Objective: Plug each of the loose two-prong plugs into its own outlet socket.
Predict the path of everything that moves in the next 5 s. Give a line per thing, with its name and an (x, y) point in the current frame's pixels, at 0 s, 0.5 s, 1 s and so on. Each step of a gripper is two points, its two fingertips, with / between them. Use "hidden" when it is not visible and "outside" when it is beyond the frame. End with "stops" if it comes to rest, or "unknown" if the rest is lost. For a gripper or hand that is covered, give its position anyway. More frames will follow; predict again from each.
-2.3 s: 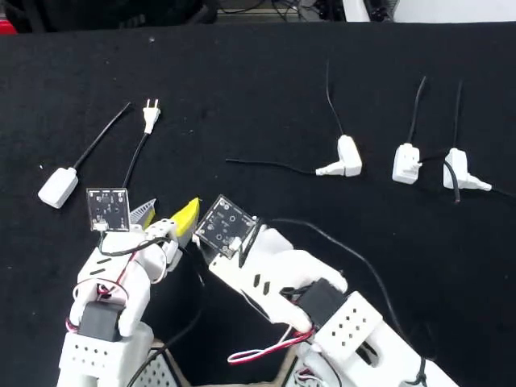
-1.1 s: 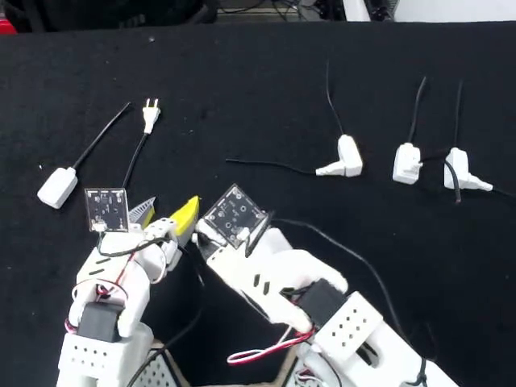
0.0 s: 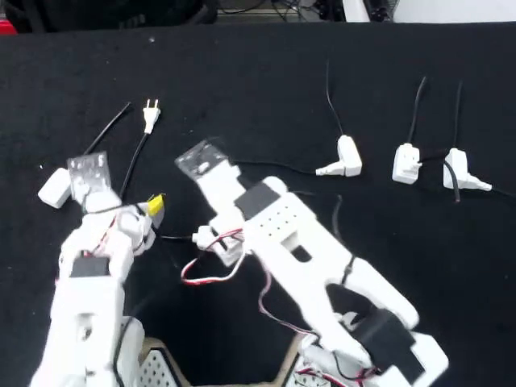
left gripper: (119, 206)/(163, 194) (144, 222)/(182, 218) (162, 245)/(197, 248) (159, 256)/(191, 260) (145, 259)/(176, 259) (131, 261)/(160, 258) (131, 261)/(160, 258) (131, 261)/(160, 258) (131, 261)/(160, 258) (130, 261)/(159, 257) (90, 249)/(115, 237)
right gripper: (223, 227)/(235, 217) (225, 228)/(237, 218) (231, 223)/(244, 214) (230, 223)/(243, 215) (225, 226)/(238, 217) (220, 228)/(234, 220) (218, 226)/(232, 218) (218, 226)/(231, 218) (218, 230)/(231, 221) (218, 234)/(231, 226) (216, 239)/(225, 227)

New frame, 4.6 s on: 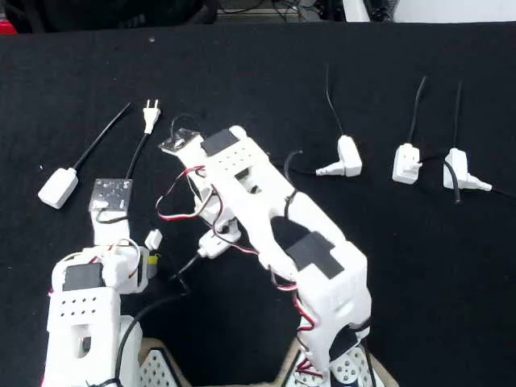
white outlet socket with black cord: (218, 240) (218, 240) (217, 240) hidden (293, 158) (310, 151) (323, 146) (323, 146) hidden (323, 146) (323, 146)
left gripper: (130, 260)/(159, 257) (80, 246)/(104, 231) (79, 245)/(103, 230) (79, 245)/(103, 230) (79, 245)/(103, 230) (79, 245)/(103, 230) (79, 245)/(103, 230) (79, 245)/(103, 230) (81, 244)/(107, 230) stops
right gripper: (218, 235)/(231, 227) (215, 239)/(223, 227) (221, 243)/(220, 228) (227, 235)/(230, 220) (294, 160)/(309, 154) (311, 154)/(327, 150) (322, 143)/(343, 143) (324, 104)/(355, 104) (314, 114)/(343, 110) (268, 176)/(292, 167) (239, 210)/(260, 200)

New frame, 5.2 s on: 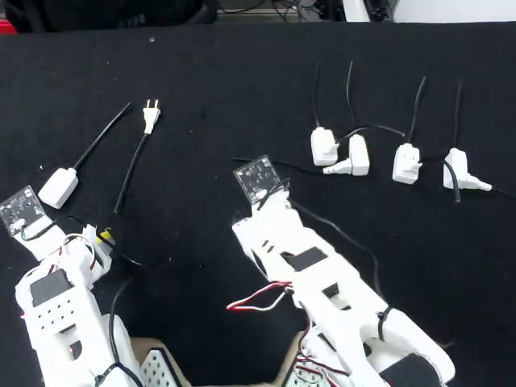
left gripper: (82, 243)/(109, 230) (65, 217)/(96, 204) (53, 200)/(90, 188) (48, 195)/(90, 185) (42, 188)/(83, 181) (37, 186)/(73, 181) (39, 188)/(77, 183) (26, 168)/(62, 164) (34, 173)/(71, 175) (43, 179)/(79, 186) (50, 183)/(84, 195)

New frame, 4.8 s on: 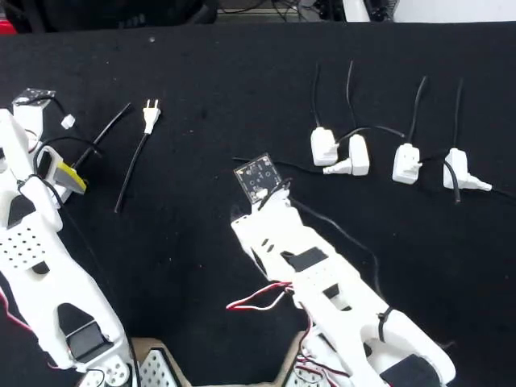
white outlet socket with black cord: (59, 187) (63, 190) (55, 188) (53, 196) (96, 224) (141, 240) (169, 249) (185, 248) (202, 248) stops
left gripper: (48, 182)/(85, 193) (53, 185)/(82, 197) (46, 183)/(72, 198) (44, 191)/(74, 206) (88, 216)/(119, 225) (121, 225)/(153, 227) (123, 227)/(158, 229) (142, 229)/(171, 233) (161, 231)/(184, 237) (162, 204)/(197, 204) (140, 216)/(181, 205)
right gripper: (235, 206)/(256, 199) (235, 206)/(256, 199) (235, 206)/(256, 199) (238, 204)/(260, 198) (243, 201)/(266, 195) (244, 201)/(266, 195) (244, 201)/(266, 195) (250, 198)/(273, 193) (257, 195)/(279, 190) stops

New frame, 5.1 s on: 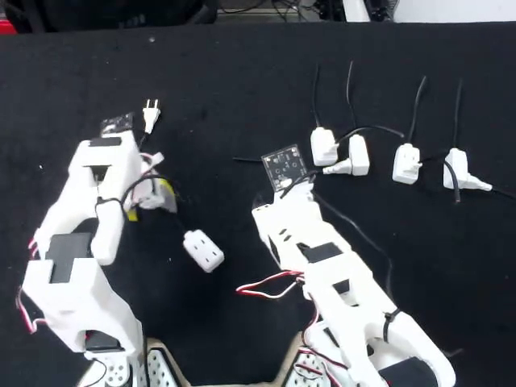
white outlet socket with black cord: (203, 250) (209, 243) (215, 237) (220, 227) stops
white two-prong plug with black cord: (150, 119) (150, 119) (150, 119) (150, 119) hidden (150, 119) (150, 119) (150, 119) (148, 123) (145, 130) (115, 127)
left gripper: (134, 220)/(176, 207) (162, 226)/(196, 220) (191, 232)/(215, 232) (212, 234)/(233, 239) (155, 201)/(193, 201) (121, 153)/(153, 148) (129, 138)/(158, 134) (136, 124)/(163, 120) (139, 121)/(162, 119) (138, 125)/(157, 127) (111, 123)/(127, 122)

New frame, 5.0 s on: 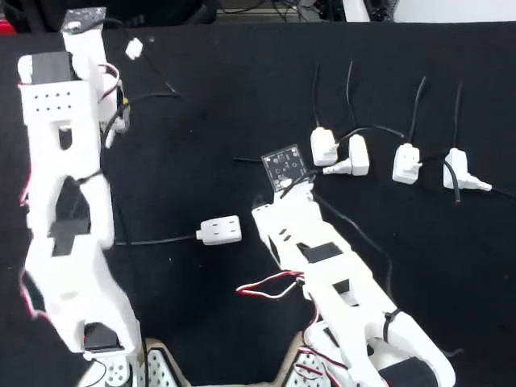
white two-prong plug with black cord: (115, 127) hidden hidden hidden (193, 210) (193, 210) (193, 210) (184, 210) hidden hidden hidden
left gripper: (111, 123)/(127, 122) (160, 185)/(175, 188) (244, 203)/(267, 209) (172, 208)/(193, 207) (99, 213)/(120, 205) (74, 216)/(88, 204) stops
right gripper: (258, 194)/(281, 189) (301, 197)/(327, 193) (347, 224)/(375, 223) (278, 219)/(305, 213) (208, 213)/(236, 204) (183, 208)/(212, 202) (185, 211)/(204, 208) (177, 208)/(193, 203) (185, 185)/(197, 174) (284, 232)/(285, 217) (284, 241)/(289, 226)

